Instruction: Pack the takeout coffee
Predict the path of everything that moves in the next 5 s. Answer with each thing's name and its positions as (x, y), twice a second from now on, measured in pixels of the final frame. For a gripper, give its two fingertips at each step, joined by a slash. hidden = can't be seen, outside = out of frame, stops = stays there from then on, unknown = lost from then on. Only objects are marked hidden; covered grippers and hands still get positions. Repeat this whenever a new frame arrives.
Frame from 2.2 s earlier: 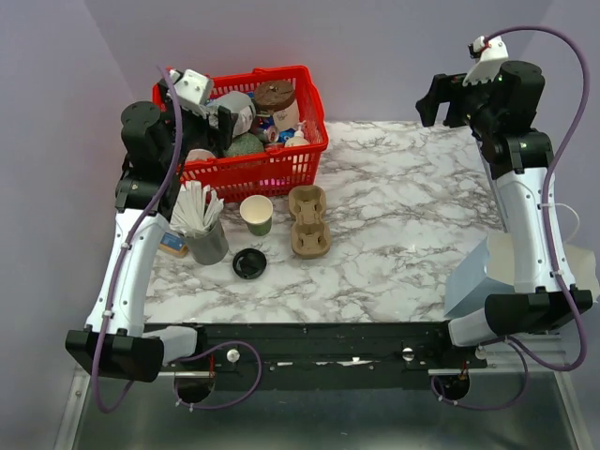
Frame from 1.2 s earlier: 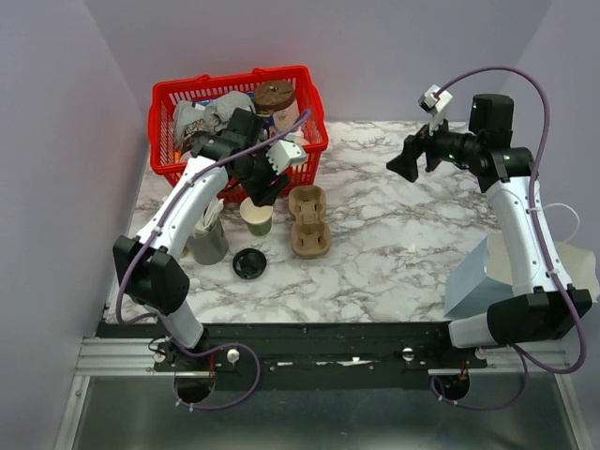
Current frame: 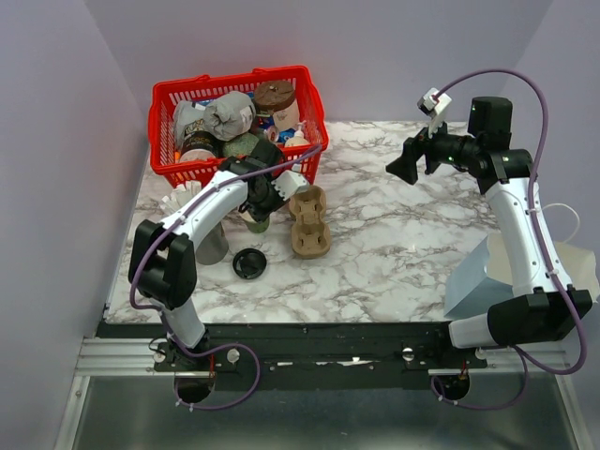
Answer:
green paper cup: (256, 212) (292, 220) (339, 244) (349, 257) (345, 255) stops
robot's left gripper: (264, 222)/(264, 222) (287, 216)/(287, 216) (345, 254)/(345, 254) (351, 266)/(351, 266) (346, 267)/(346, 267) (343, 269)/(343, 269) (349, 240)/(347, 258) (262, 239)/(267, 255) (257, 265)/(259, 271) (254, 277)/(257, 285) (257, 278)/(259, 283)
robot's right gripper: (387, 167)/(408, 146) (391, 163)/(415, 145) (438, 128)/(475, 124) (440, 135)/(477, 132) (431, 139)/(464, 133) (427, 140)/(459, 133) (427, 132)/(459, 125) (372, 154)/(395, 129) (371, 164)/(393, 140) stops

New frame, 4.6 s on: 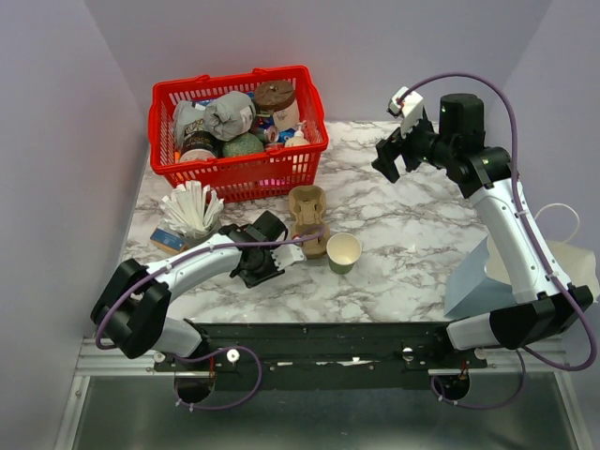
black cup lid: (249, 263) (250, 265) (252, 267) (252, 267) (252, 267) (252, 267) (252, 267) (252, 267) (258, 261) (280, 241) (333, 215)
robot's left gripper: (255, 278)/(257, 286) (257, 280)/(258, 283) (268, 268)/(268, 268) (267, 263)/(272, 275) (256, 276)/(259, 288) (259, 276)/(261, 283) (259, 280)/(260, 283) (259, 282)/(259, 284) (259, 283)/(259, 283) (286, 246)/(286, 246) (334, 223)/(334, 223)
robot's right gripper: (373, 163)/(396, 138) (373, 163)/(396, 138) (374, 167)/(397, 142) (373, 165)/(396, 140) (373, 165)/(396, 141) (373, 165)/(396, 141) (372, 166)/(395, 141) (372, 166)/(395, 142) (372, 166)/(395, 142) (356, 174)/(374, 151) (356, 195)/(365, 173)

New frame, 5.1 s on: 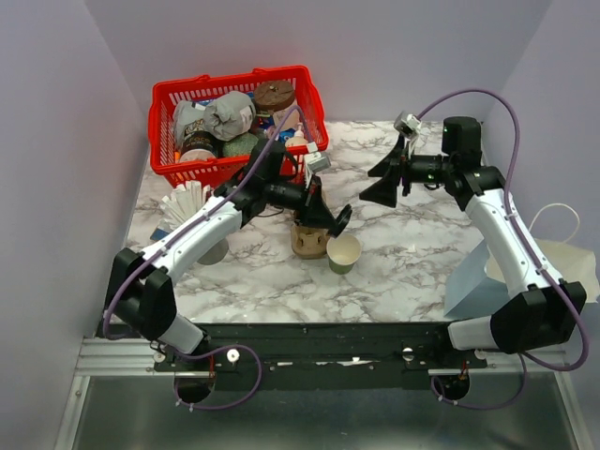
black cup lid: (341, 220) (350, 231) (350, 234) (348, 239) (343, 244) (347, 247) (346, 247) (346, 247) (346, 247) (346, 245) (348, 231)
robot's left gripper: (339, 226)/(339, 226) (345, 229)/(345, 229) (346, 229)/(346, 229) (343, 233)/(343, 233) (340, 237)/(340, 237) (336, 238)/(336, 237) (327, 229)/(329, 235) (338, 259)/(336, 269) (347, 261)/(346, 269) (346, 264)/(346, 264) (349, 249)/(349, 249)
robot's right gripper: (359, 195)/(367, 174) (362, 217)/(366, 196) (361, 228)/(365, 209) (359, 228)/(363, 211) (357, 226)/(362, 210) (356, 224)/(363, 208) (364, 214)/(377, 194) (373, 185)/(395, 171) (376, 184)/(400, 170) (377, 184)/(400, 171) (372, 191)/(392, 177)

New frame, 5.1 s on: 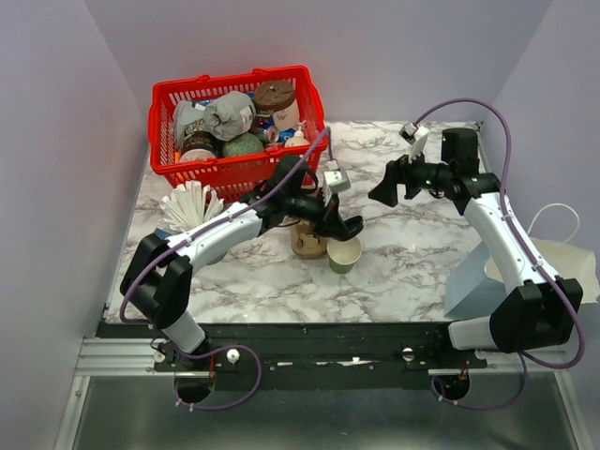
black cup lid: (349, 229) (349, 236) (349, 244) (347, 243) (349, 245) stops
robot's left gripper: (351, 236)/(351, 236) (355, 238)/(355, 238) (350, 241)/(350, 241) (345, 238)/(345, 238) (340, 238)/(342, 238) (336, 236)/(339, 238) (335, 237)/(339, 239) (337, 236)/(340, 237) (340, 232)/(343, 234) (338, 226)/(345, 232) (340, 232)/(347, 236)
robot's right gripper: (370, 194)/(388, 180) (365, 208)/(376, 191) (363, 229)/(369, 209) (354, 240)/(355, 215) (349, 242)/(350, 216) (347, 241)/(349, 215) (347, 240)/(349, 214) (349, 240)/(352, 213) (351, 243)/(353, 215) (354, 246)/(357, 217) (362, 261)/(365, 232)

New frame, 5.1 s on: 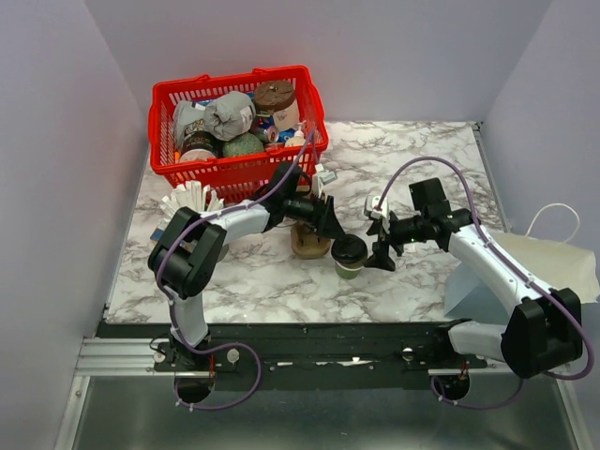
green paper cup: (350, 259) (349, 259) (348, 259) (346, 258) (343, 255) (340, 253) stops
black cup lid: (349, 249) (346, 249) (344, 249) (342, 247) (340, 245) (338, 243) (337, 242) stops
robot's left gripper: (341, 234)/(348, 238) (345, 235)/(351, 240) (345, 236)/(350, 240) (345, 234)/(351, 239) (342, 231)/(348, 237) (339, 227)/(347, 233) (338, 226)/(348, 232) (334, 224)/(345, 230) (334, 221)/(345, 228) (320, 214)/(332, 220) (316, 225)/(328, 230)
robot's right gripper: (364, 264)/(366, 235) (366, 269)/(370, 241) (363, 267)/(368, 242) (361, 266)/(367, 242) (358, 263)/(366, 240) (354, 258)/(364, 237) (353, 254)/(364, 235) stops

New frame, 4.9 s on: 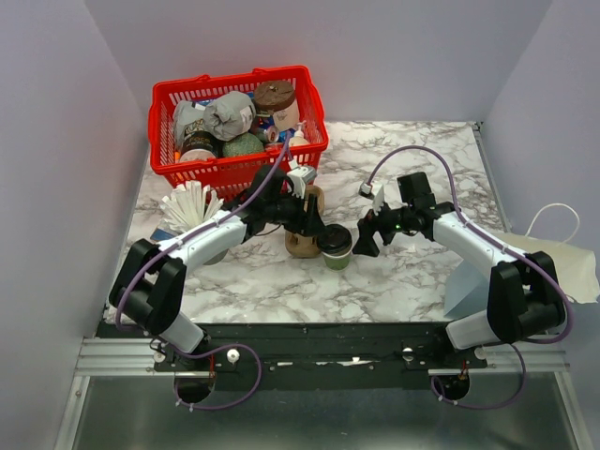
robot's left gripper: (315, 225)/(327, 230) (323, 229)/(334, 235) (327, 231)/(337, 236) (328, 232)/(338, 239) (330, 233)/(339, 242) stops
robot's right gripper: (353, 250)/(365, 231) (353, 250)/(365, 231) (353, 250)/(365, 231) (353, 251)/(366, 232) (351, 248)/(366, 231) (351, 245)/(366, 228) (356, 232)/(373, 216) (353, 238)/(366, 222) (351, 241)/(362, 225) (346, 248)/(357, 234) (344, 249)/(354, 240)

